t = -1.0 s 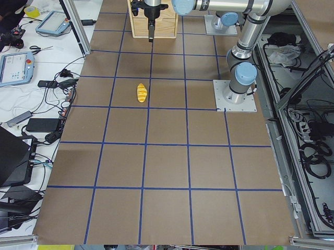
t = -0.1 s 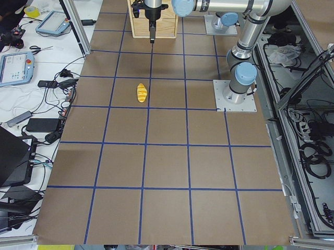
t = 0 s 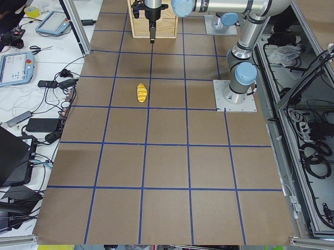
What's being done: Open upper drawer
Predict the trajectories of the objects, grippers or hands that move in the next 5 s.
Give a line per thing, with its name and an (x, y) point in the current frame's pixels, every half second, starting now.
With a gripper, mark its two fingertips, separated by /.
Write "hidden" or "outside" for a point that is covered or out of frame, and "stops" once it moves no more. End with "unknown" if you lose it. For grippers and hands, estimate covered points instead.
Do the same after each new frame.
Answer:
black gripper: (152, 43)/(152, 41) (150, 43)/(150, 41) (148, 40)/(149, 38) (148, 33)/(148, 31) (147, 26)/(148, 24) (149, 24)/(150, 22) (150, 21)/(152, 20) (151, 20)/(153, 19) (152, 21)/(154, 20) stops

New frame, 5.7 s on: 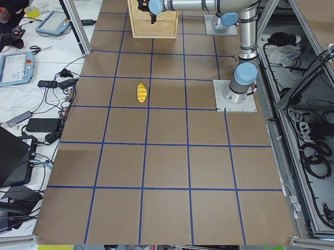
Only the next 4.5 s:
wooden drawer with black handle: (153, 8) (153, 9) (153, 10) (153, 11) (152, 13) (152, 15) stops
black gripper: (152, 24)/(154, 22) (152, 25)/(153, 24) (152, 27)/(153, 25) (151, 29)/(152, 28) (150, 32)/(151, 30) (149, 34)/(150, 32) (148, 35)/(149, 33) (148, 34)/(148, 32) (147, 29)/(148, 26) (147, 23)/(147, 21)

